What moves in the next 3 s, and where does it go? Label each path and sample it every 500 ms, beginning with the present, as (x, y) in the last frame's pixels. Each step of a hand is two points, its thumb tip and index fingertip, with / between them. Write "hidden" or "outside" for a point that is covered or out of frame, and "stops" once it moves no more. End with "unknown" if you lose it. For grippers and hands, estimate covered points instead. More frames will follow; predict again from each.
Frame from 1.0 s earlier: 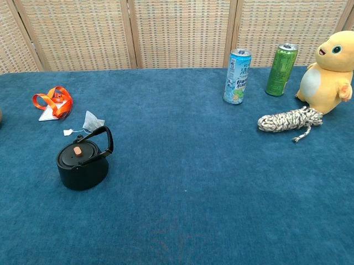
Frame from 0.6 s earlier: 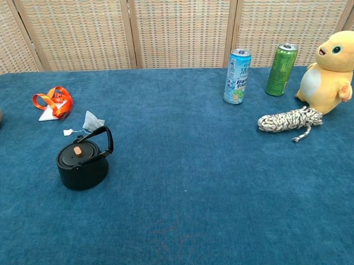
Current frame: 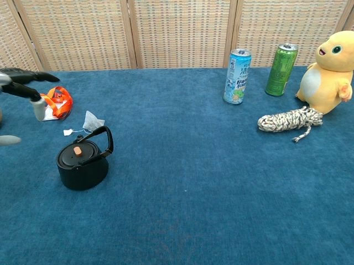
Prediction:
black teapot lid with orange knob: (77, 154) (77, 154) (77, 154) (76, 156) (73, 144) (25, 139) (30, 162)
left robot hand: (20, 140)/(40, 119) (53, 146)/(70, 136) (68, 156)/(83, 145) (71, 156)/(80, 149) (69, 142)/(76, 136) (20, 138)/(27, 131) (25, 161)/(32, 155)

